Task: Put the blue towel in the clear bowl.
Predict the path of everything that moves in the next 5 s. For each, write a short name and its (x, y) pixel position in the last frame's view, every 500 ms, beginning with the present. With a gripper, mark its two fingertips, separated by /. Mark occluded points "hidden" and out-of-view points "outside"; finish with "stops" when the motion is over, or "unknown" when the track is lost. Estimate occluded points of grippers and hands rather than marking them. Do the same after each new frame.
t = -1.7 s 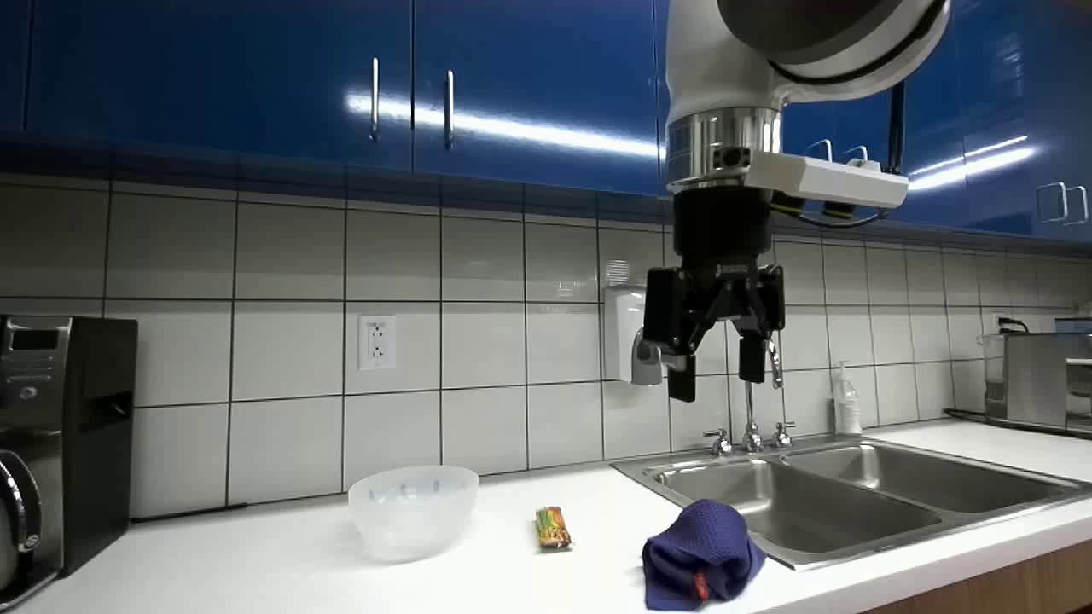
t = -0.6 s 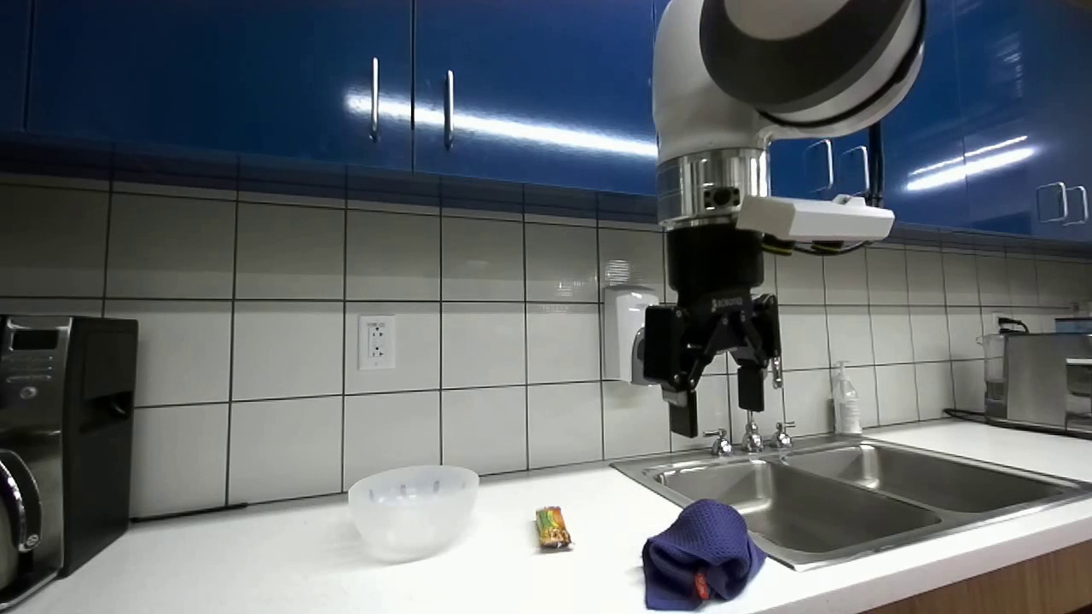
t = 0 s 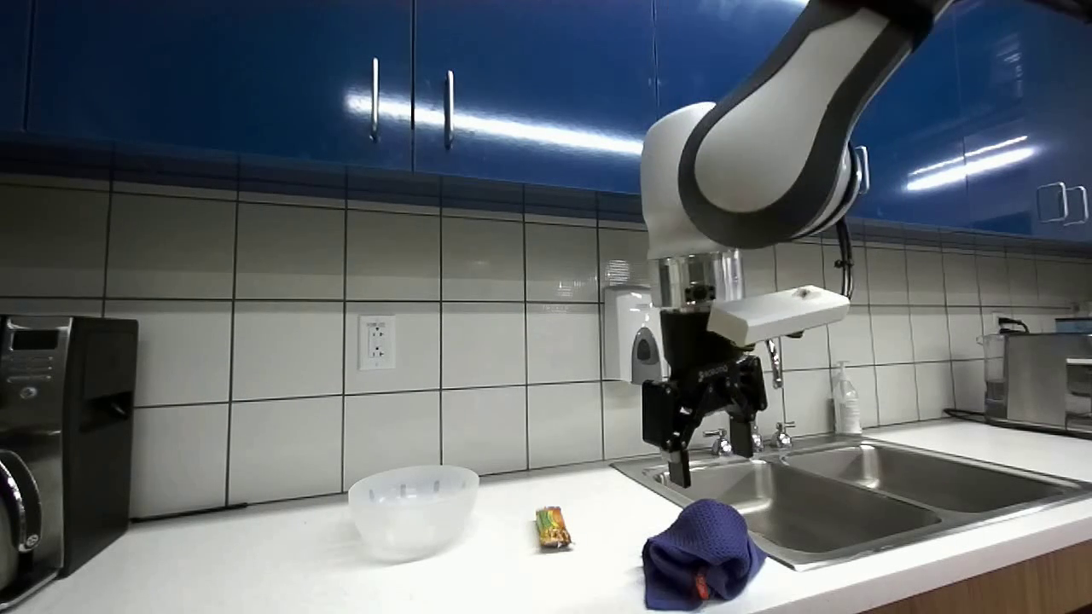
dark blue towel: (701, 554) (701, 554) (701, 554) (701, 554) (701, 554) (701, 554) (702, 555) (703, 557) (703, 558) (702, 551) (699, 524)
gripper: (737, 454)/(684, 482) (741, 469)/(682, 489) (733, 488)/(672, 504) (737, 511)/(674, 526) (745, 519)/(682, 534) (740, 529)/(677, 547) (741, 527)/(681, 548) (743, 522)/(688, 543) (729, 535)/(707, 544) (718, 532)/(714, 534) (717, 498)/(713, 499)

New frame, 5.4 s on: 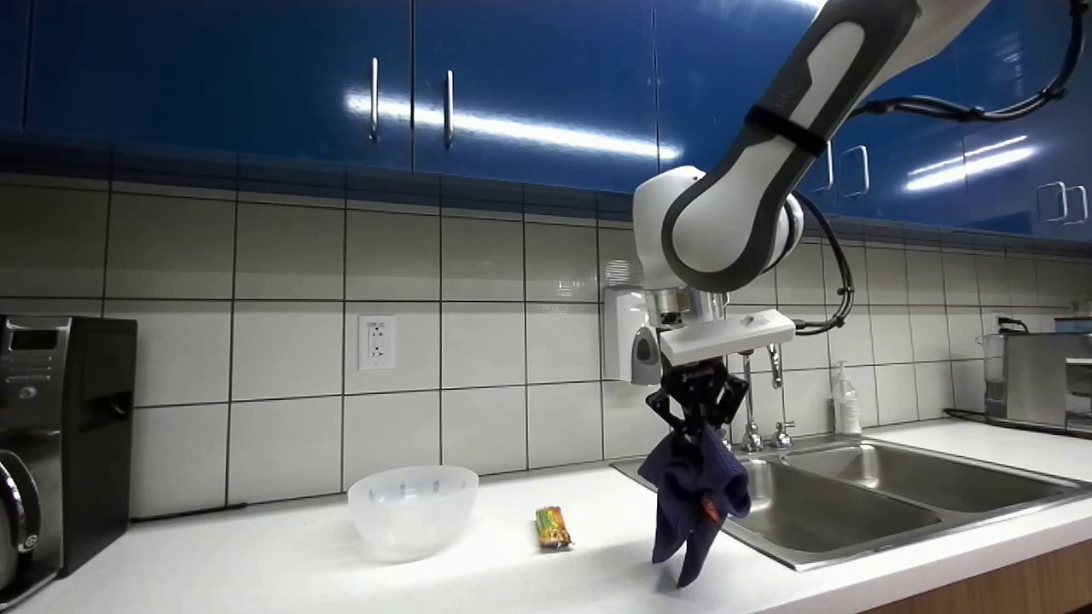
dark blue towel: (693, 496) (660, 472) (616, 455) (571, 456) (526, 460) (492, 447) (462, 430) (439, 419) (432, 423) (431, 436) (429, 464)
gripper: (709, 458)/(704, 459) (678, 432)/(673, 433) (635, 414)/(630, 415) (588, 410)/(584, 411) (546, 427)/(541, 428) (509, 413)/(504, 414) (480, 401)/(476, 401) (456, 385)/(452, 385) (445, 384)/(441, 384) (445, 403)/(440, 403) (441, 422)/(437, 423)

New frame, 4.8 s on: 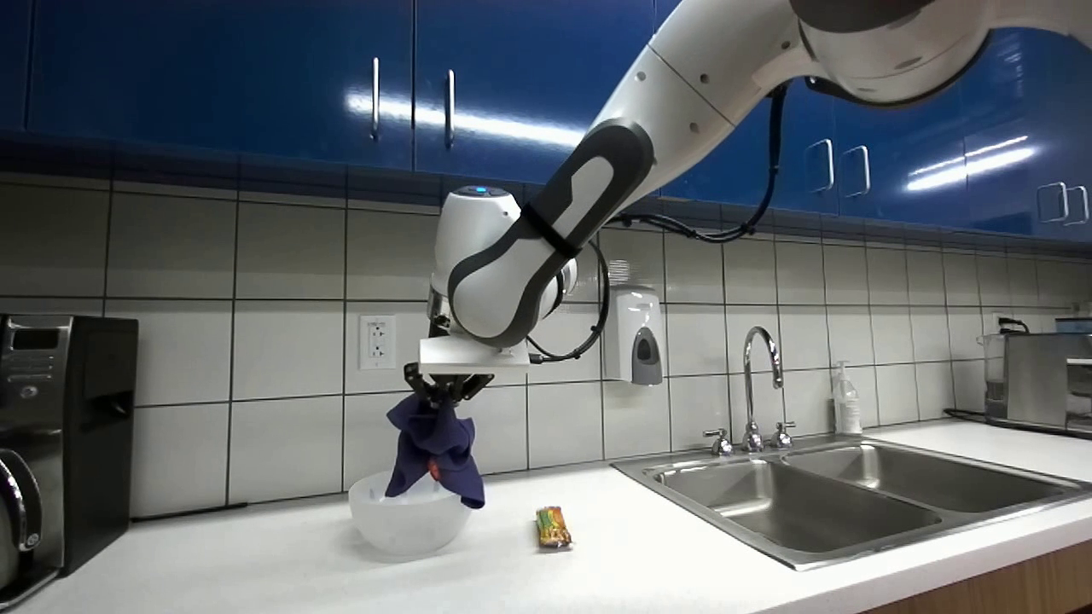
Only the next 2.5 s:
dark blue towel: (433, 450) (423, 485) (415, 503) stops
gripper: (444, 418)/(440, 418) (437, 424)/(431, 425) (450, 416)/(411, 418) (471, 415)/(415, 420) (506, 417)/(449, 423) (556, 409)/(500, 418)

